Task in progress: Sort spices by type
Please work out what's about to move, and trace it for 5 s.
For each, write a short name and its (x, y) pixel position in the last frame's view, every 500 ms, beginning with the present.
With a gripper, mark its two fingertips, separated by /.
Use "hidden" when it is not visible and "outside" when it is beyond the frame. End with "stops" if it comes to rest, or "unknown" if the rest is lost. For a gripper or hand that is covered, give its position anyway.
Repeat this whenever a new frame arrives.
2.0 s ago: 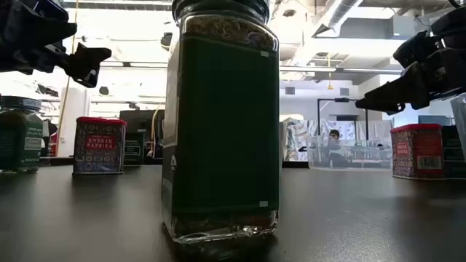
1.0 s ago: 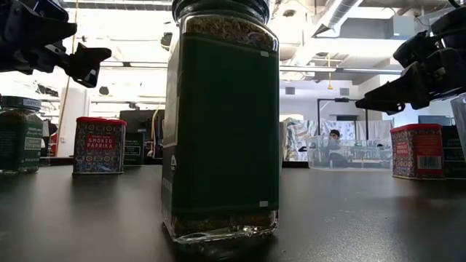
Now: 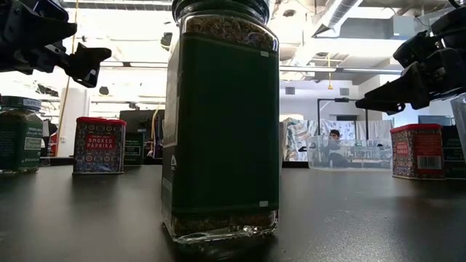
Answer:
robot's right gripper: (365, 98)/(355, 107) (365, 98)/(355, 107) (365, 98)/(355, 107) (365, 98)/(355, 107) (365, 98)/(355, 107) (364, 98)/(355, 106) (356, 31)/(353, 44) (369, 27)/(371, 38) (420, 54)/(419, 60) (452, 91)/(446, 96) (458, 108)/(447, 114)

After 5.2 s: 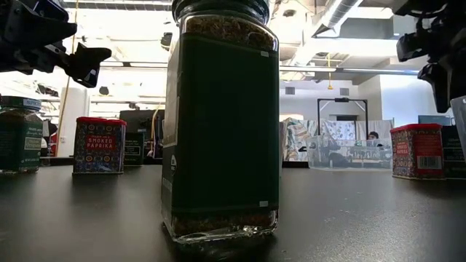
dark green spice tin: (451, 151) (451, 151) (451, 151) (451, 151) (451, 151) (451, 151) (451, 151) (451, 151) (451, 151) (449, 137) (441, 103)
robot's right gripper: (456, 108)/(444, 113) (453, 107)/(441, 113) (456, 116)/(443, 120) (453, 120)/(440, 124) (455, 129)/(440, 131) (458, 137)/(442, 137) (459, 139)/(443, 139) (456, 139)/(444, 139) (458, 139)/(446, 139) (459, 129)/(449, 129) (440, 89)/(431, 92)

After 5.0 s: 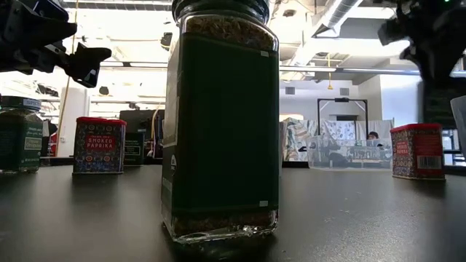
dark green spice tin: (441, 103) (373, 85) (348, 109) (337, 136) (331, 148) stops
robot's right gripper: (440, 89)/(431, 92) (368, 72)/(363, 73) (337, 105)/(333, 104) (333, 129)/(329, 129) (329, 140)/(325, 140) (329, 141)/(324, 140) (330, 141)/(326, 140) (331, 137)/(327, 137) (328, 126)/(325, 127) (337, 128)/(340, 132) (337, 140)/(343, 142)

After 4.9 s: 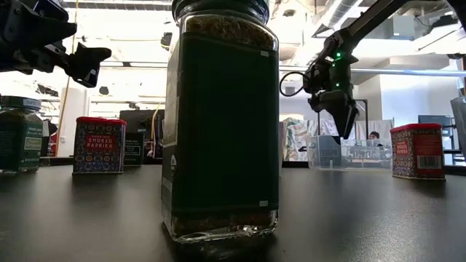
robot's left gripper: (105, 64)/(74, 45) (105, 64)/(74, 45) (105, 64)/(74, 45) (105, 64)/(74, 45) (105, 64)/(74, 45) (105, 64)/(74, 45) (105, 64)/(74, 45) (105, 64)/(74, 45) (109, 67)/(82, 49) (116, 64)/(96, 46) (123, 52)/(121, 36)
robot's right gripper: (340, 137)/(346, 140) (340, 142)/(346, 142) (342, 139)/(348, 139) (329, 98)/(336, 99) (327, 79)/(334, 82) (331, 73)/(339, 78) (321, 65)/(332, 73) (319, 64)/(330, 74) (316, 63)/(332, 74) (314, 61)/(333, 74) (314, 59)/(332, 72)

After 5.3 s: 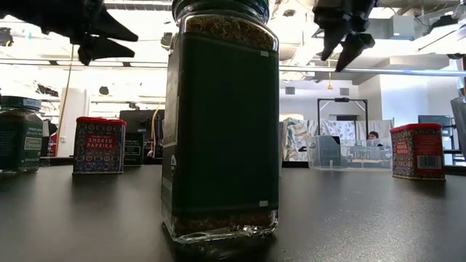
robot's left gripper: (136, 52)/(139, 39) (159, 40)/(166, 27) (158, 52)/(170, 40) (83, 66)/(107, 62) (13, 81)/(44, 88) (14, 86)/(45, 91) (21, 88)/(52, 93) (34, 91)/(70, 94) (24, 89)/(62, 93) (3, 111)/(45, 116) outside/(38, 132)
robot's right gripper: (322, 62)/(337, 73) (352, 42)/(358, 53) (358, 59)/(363, 77) (358, 65)/(361, 82) stops

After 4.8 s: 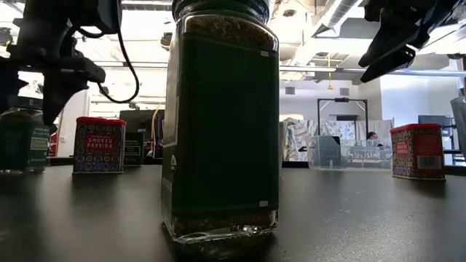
glass spice jar with green label: (23, 135) (22, 135) (23, 134) (44, 115) (74, 87) hidden hidden hidden hidden hidden hidden
robot's left gripper: (1, 122)/(44, 126) outside/(37, 136) (6, 133)/(35, 135) (21, 110)/(47, 110) (124, 89)/(137, 80) (196, 76)/(199, 68) (216, 86)/(212, 81) (203, 127)/(200, 124) (205, 130)/(203, 128) (206, 130)/(203, 128) (213, 130)/(209, 128)

